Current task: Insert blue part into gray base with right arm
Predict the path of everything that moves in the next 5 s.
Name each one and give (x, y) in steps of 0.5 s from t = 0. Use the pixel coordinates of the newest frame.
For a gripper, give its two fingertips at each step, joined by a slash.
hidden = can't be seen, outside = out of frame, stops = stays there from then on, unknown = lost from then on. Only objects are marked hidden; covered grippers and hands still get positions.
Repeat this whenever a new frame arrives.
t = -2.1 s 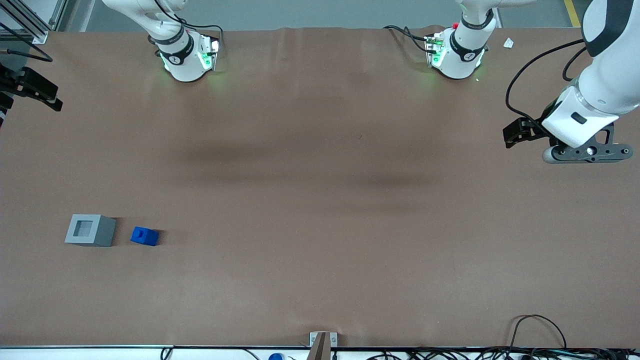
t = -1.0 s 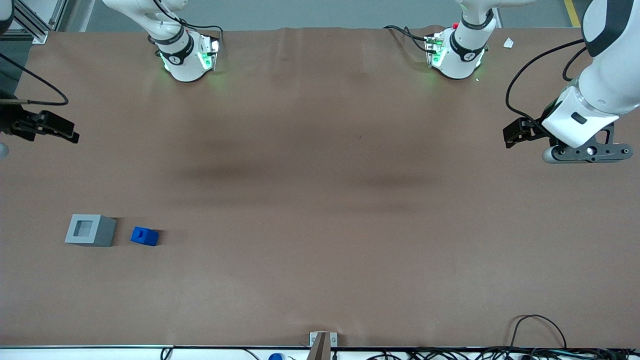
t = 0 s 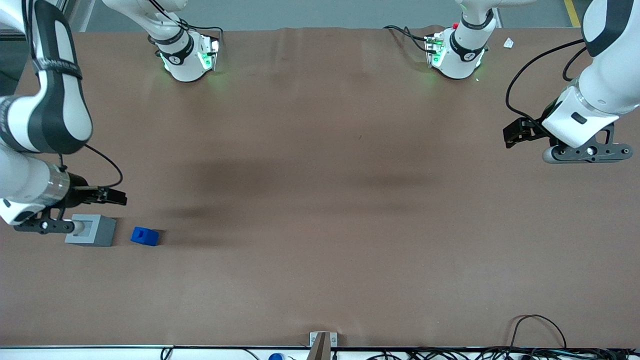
blue block part: (145, 236) (145, 236) (145, 236) (145, 236) (145, 236) (145, 236) (146, 236) (137, 229) (120, 222) (96, 219) (74, 219)
gripper: (92, 200)/(124, 201) (105, 220)/(135, 222) (116, 230)/(144, 232) (122, 235)/(148, 238) (124, 236)/(149, 239) (130, 236)/(151, 240) (135, 238)/(149, 240) (135, 236)/(148, 238) (97, 211)/(113, 212) (50, 202)/(67, 203) (59, 222)/(75, 222)

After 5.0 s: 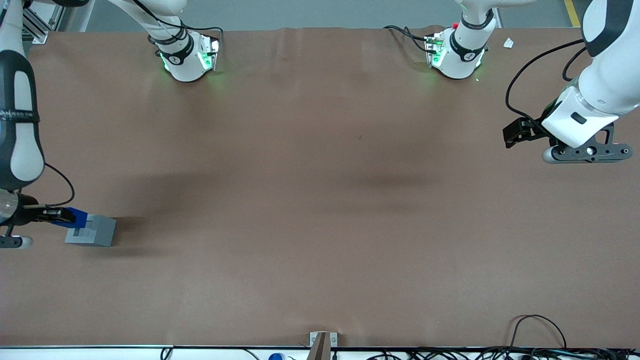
gripper: (58, 220)/(74, 220) (65, 230)/(80, 230) (62, 229)/(77, 230) (63, 229)/(77, 231) (62, 229)/(77, 230) (63, 227)/(78, 228) (66, 227)/(81, 228) (66, 228)/(83, 229) (31, 236)/(61, 237) (2, 201)/(36, 201) outside/(25, 167)

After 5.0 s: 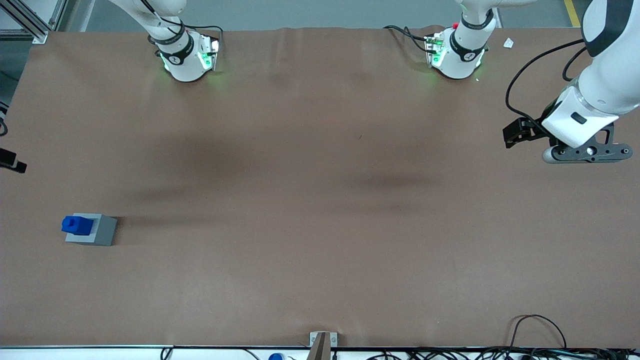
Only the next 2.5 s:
gripper: outside/(25, 170) outside/(31, 129) (8, 115)/(50, 113) (15, 117)/(57, 115) stops

